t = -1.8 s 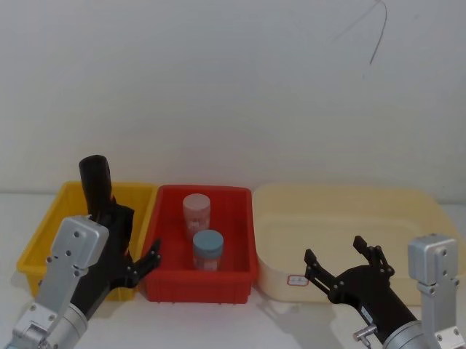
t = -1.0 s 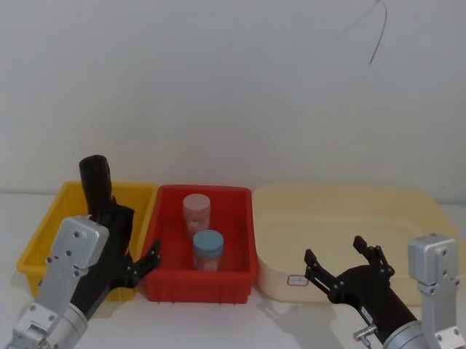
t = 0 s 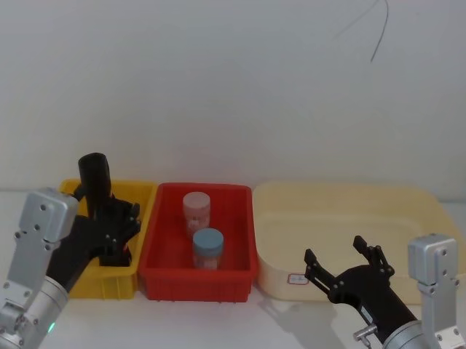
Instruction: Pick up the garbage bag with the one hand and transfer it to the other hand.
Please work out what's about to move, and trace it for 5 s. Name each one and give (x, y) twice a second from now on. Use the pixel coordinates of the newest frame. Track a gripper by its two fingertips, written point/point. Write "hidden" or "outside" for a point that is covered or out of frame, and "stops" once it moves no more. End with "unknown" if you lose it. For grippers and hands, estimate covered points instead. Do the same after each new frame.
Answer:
black garbage bag roll: (115, 234) (115, 234) (115, 234) (115, 234) (115, 234) (116, 232) (118, 230) (129, 201) (148, 173) (199, 162) (253, 175)
robot's left gripper: (86, 186)/(137, 207) (73, 177)/(125, 196) (70, 196)/(121, 215) (79, 210)/(128, 229) (81, 217)/(129, 233) (97, 217)/(140, 231) (112, 209)/(135, 216) (118, 181)/(136, 187) (143, 134)/(160, 140) (199, 124)/(215, 129) (265, 140)/(280, 147)

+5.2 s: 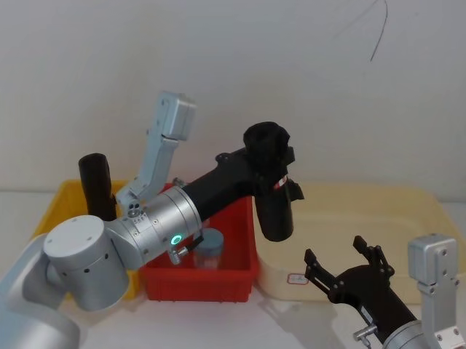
black garbage bag roll: (271, 181) (281, 185) (284, 186) (285, 187) (285, 187) (285, 187) (285, 187) (285, 187) (287, 184) (297, 179) (323, 174)
robot's left gripper: (276, 144)/(291, 151) (288, 147)/(302, 155) (291, 148)/(305, 157) (292, 149)/(306, 158) (292, 149)/(307, 158) (292, 149)/(307, 158) (292, 149)/(307, 158) (292, 149)/(307, 158) (291, 148)/(309, 158) (283, 143)/(318, 164) (281, 142)/(320, 165)
robot's right gripper: (306, 257)/(352, 242) (306, 257)/(352, 242) (302, 252)/(348, 236) (281, 249)/(326, 225) (269, 246)/(312, 220) (269, 239)/(311, 213) (261, 232)/(302, 208) (264, 224)/(291, 209) (268, 220)/(291, 207) (273, 216)/(297, 204) (299, 208)/(322, 198)

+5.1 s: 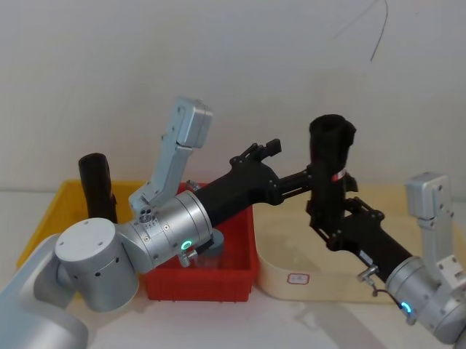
black garbage bag roll: (330, 173) (364, 172) (374, 224) (395, 235) (412, 244) stops
robot's left gripper: (281, 142)/(320, 165) (281, 142)/(320, 165) (281, 142)/(320, 166) (253, 132)/(294, 153) (184, 125)/(226, 143) (149, 135)/(193, 152) (140, 138)/(184, 156) (137, 139)/(181, 157) stops
robot's right gripper: (307, 207)/(331, 197) (344, 204)/(367, 196) (360, 203)/(399, 190) (355, 188)/(397, 172) (311, 186)/(350, 167) (263, 203)/(299, 179) (232, 222)/(266, 193) (204, 241)/(234, 209) (194, 250)/(222, 218) (194, 249)/(221, 218) (191, 253)/(217, 220)

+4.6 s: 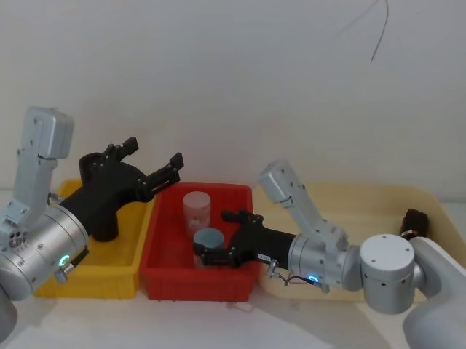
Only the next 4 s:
small jar with blue lid: (208, 251) (208, 251) (208, 251) (209, 250) (210, 248) (224, 228) (247, 195) (258, 209) (267, 234)
robot's right gripper: (193, 250)/(220, 218) (191, 253)/(216, 220) (192, 258)/(215, 224) (193, 257)/(215, 227) (197, 253)/(214, 230) (199, 232)/(216, 210) (228, 190)/(249, 170) (274, 195)/(297, 177) (292, 211)/(326, 189)

